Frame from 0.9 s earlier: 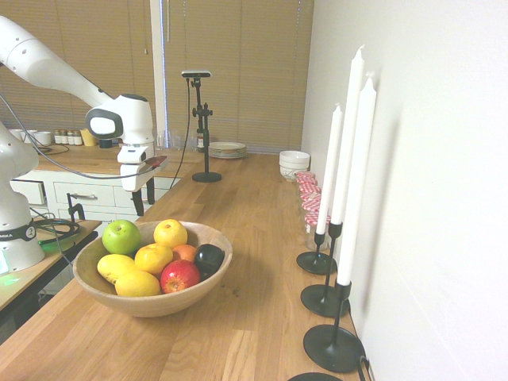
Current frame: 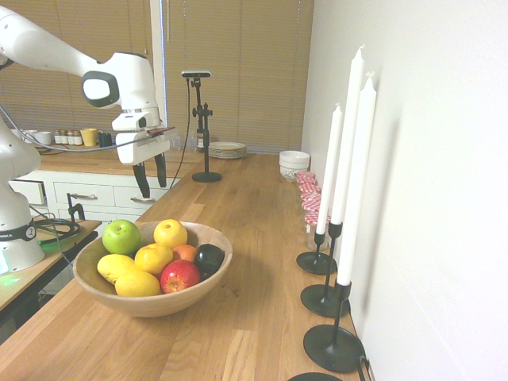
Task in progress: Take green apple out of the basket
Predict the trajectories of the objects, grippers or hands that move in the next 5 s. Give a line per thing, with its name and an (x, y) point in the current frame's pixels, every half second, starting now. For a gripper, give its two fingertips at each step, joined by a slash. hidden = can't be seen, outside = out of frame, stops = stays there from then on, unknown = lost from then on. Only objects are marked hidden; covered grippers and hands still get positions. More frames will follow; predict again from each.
robot gripper: (147, 198)/(164, 187) (96, 210)/(127, 194) (102, 248)/(132, 230) (114, 247)/(138, 232) (127, 242)/(142, 232) (130, 230)/(141, 223) (128, 215)/(138, 210) (125, 201)/(135, 197) (103, 220)/(124, 208) (99, 234)/(123, 219) (100, 246)/(125, 230)

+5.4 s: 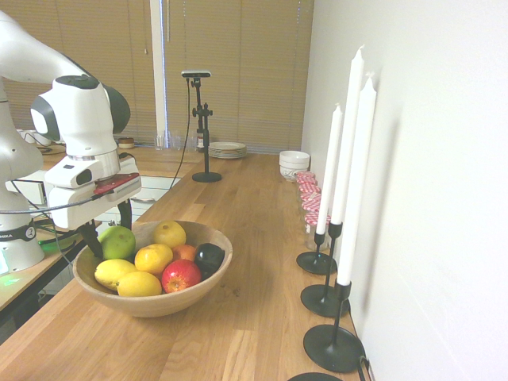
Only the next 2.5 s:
green apple: (116, 244) (145, 216) (173, 188) (195, 183) (204, 203) (205, 213)
robot gripper: (100, 256)/(127, 238) (132, 227)/(152, 212) (164, 197)/(176, 187) (188, 191)/(195, 182) (198, 211)/(204, 201) (200, 222)/(206, 209)

